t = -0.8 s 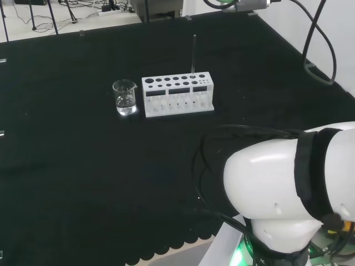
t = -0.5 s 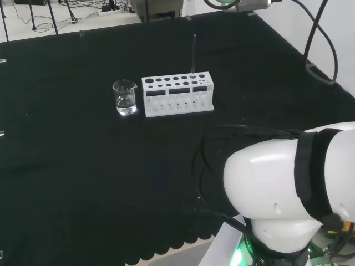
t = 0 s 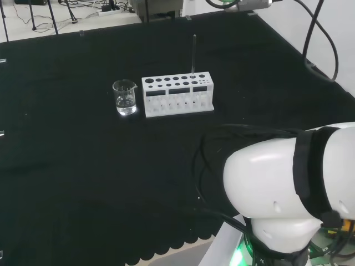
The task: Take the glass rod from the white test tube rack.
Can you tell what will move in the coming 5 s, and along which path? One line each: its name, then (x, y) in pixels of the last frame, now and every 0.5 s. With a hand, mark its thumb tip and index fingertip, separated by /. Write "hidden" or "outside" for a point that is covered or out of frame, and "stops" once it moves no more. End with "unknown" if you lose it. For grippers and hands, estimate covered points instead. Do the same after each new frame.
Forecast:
white robot hand: outside outside outside outside outside outside (185, 22)/(180, 19) (187, 38)/(182, 34) (190, 45)/(185, 41) (192, 48)/(188, 44) (193, 49)/(189, 46)

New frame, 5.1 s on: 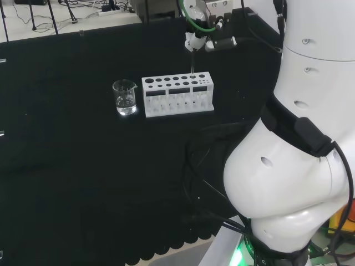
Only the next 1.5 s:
clear glass rod: (193, 68) (194, 63) (196, 50) (197, 32)
white robot hand: (194, 49)/(190, 46) (195, 43)/(191, 40) (199, 29)/(194, 26) (200, 10)/(196, 8)

